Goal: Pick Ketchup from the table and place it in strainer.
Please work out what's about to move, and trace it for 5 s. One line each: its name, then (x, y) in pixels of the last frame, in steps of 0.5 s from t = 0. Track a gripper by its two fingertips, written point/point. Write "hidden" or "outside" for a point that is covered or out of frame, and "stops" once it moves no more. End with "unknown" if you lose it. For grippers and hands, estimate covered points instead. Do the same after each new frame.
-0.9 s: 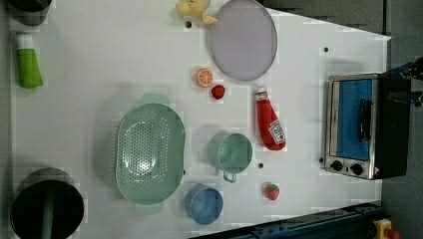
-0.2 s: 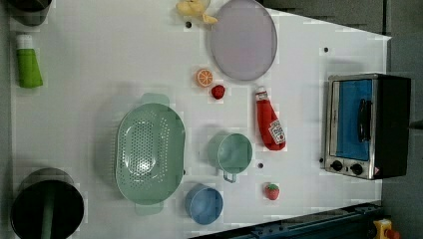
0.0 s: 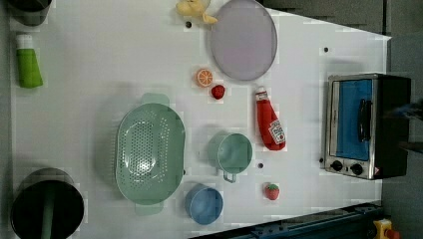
red ketchup bottle: (270, 123) (270, 123) (270, 123) (270, 123) (270, 123) (273, 119) (301, 121) (324, 122) (312, 124) (251, 133) (188, 144)
black robot gripper: (385, 115)/(399, 145) (308, 121)/(330, 134) (296, 117)/(309, 121) (276, 123)/(288, 124) (259, 131)/(277, 132) (261, 130)/(279, 130) (289, 134)/(307, 135) (309, 136)/(327, 139) (294, 141)/(311, 145) (232, 150)/(246, 154) (170, 158)/(183, 161)

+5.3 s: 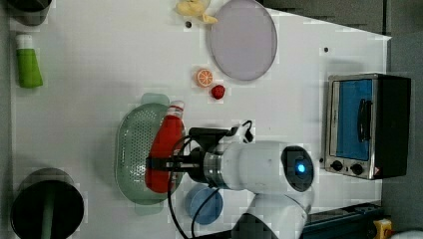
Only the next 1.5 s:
red ketchup bottle: (165, 151) (151, 154) (144, 154) (144, 154)
black robot gripper: (146, 162)/(161, 164) (138, 165)/(153, 165) (171, 143)/(193, 150) (248, 115)/(276, 136)

